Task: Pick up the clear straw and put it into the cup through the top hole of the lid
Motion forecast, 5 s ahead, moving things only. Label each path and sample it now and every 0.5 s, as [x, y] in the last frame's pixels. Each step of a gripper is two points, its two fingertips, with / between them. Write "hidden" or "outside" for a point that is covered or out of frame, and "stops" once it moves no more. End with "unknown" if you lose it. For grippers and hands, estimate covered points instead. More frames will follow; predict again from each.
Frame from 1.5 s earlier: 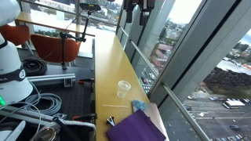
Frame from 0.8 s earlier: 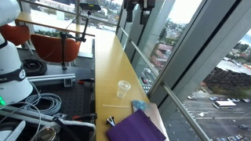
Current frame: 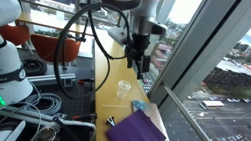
gripper: [139, 78]/[130, 68] [131, 99]/[124, 87] [126, 106]/[120, 94] [126, 107]/[120, 97] [126, 106]/[122, 96] [120, 106]/[117, 97] [122, 107]/[119, 98] [121, 109]/[120, 104] [121, 107]/[120, 105] [121, 107]/[121, 106] [121, 108]/[121, 108]

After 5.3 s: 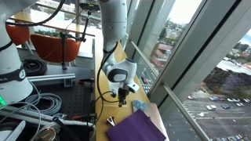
clear straw: [115, 105] [117, 90] [119, 78] [120, 72] [122, 69] [122, 71] [122, 73] [122, 74] [123, 75] stops
gripper: [120, 106]/[120, 106] [126, 92]/[126, 92] [123, 76]/[123, 76] [124, 72]/[124, 71] [125, 71]/[125, 71] [124, 73]/[124, 73] [123, 75]/[123, 75] [123, 76]/[123, 75] [123, 77]/[123, 77] stops

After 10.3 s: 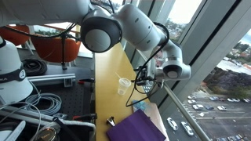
gripper: [131, 81]/[133, 71] [134, 80]/[131, 69] [133, 80]/[125, 70] [126, 77]/[114, 70] [122, 77]/[110, 70] [127, 79]/[115, 74] [127, 73]/[116, 69] [127, 73]/[116, 70] stops

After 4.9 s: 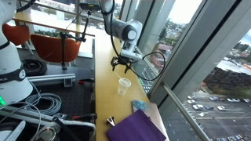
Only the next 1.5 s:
gripper: [125, 73]/[114, 71] [126, 75]/[115, 73] [128, 76]/[117, 74] [135, 75]/[125, 73]

